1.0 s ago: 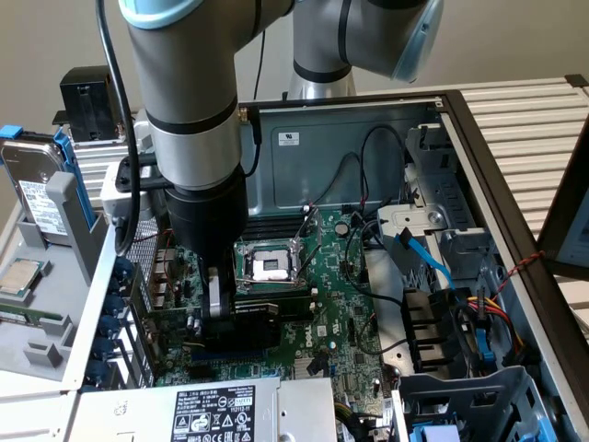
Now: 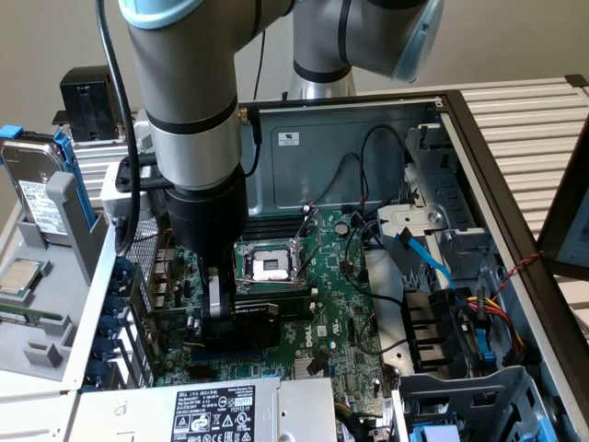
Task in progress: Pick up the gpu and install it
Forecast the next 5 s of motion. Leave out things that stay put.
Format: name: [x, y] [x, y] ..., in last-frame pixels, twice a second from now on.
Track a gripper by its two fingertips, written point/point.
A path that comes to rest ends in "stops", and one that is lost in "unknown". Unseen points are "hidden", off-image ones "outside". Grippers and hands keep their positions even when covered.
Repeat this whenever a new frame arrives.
black robot gripper: [223, 332]/[223, 324] [223, 332]/[223, 324] [223, 335]/[223, 321] [222, 343]/[224, 314] [221, 344]/[224, 307] [221, 337]/[223, 299] [220, 330]/[223, 292] [219, 322]/[222, 285] [218, 315]/[221, 278] stops

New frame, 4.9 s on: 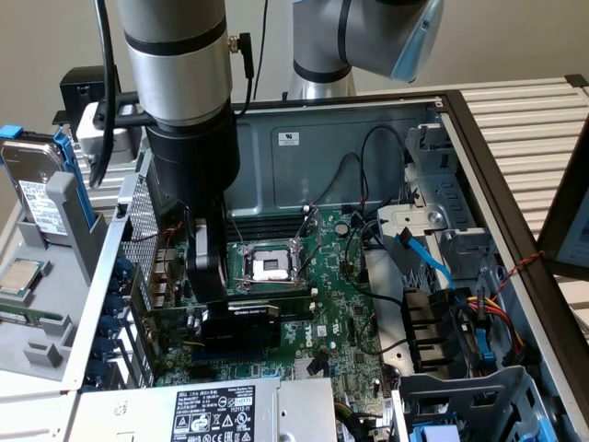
black robot gripper: [217, 314]/[220, 278] [216, 307]/[218, 286] [214, 300]/[215, 294] [212, 299]/[213, 293] [209, 298]/[210, 292] [208, 298]/[209, 292] [207, 299]/[208, 293] [207, 301]/[208, 294] [207, 302]/[208, 296] stops

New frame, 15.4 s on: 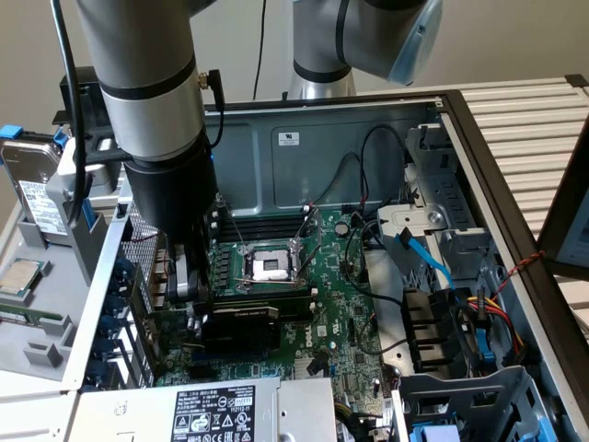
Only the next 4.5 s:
black robot gripper: [202, 315]/[203, 308] [202, 315]/[203, 308] [202, 315]/[203, 308] [202, 315]/[203, 308] [202, 315]/[203, 308] [201, 312]/[202, 306] [201, 308]/[202, 301] [201, 301]/[202, 295] [202, 296]/[203, 289] [205, 290]/[206, 284]

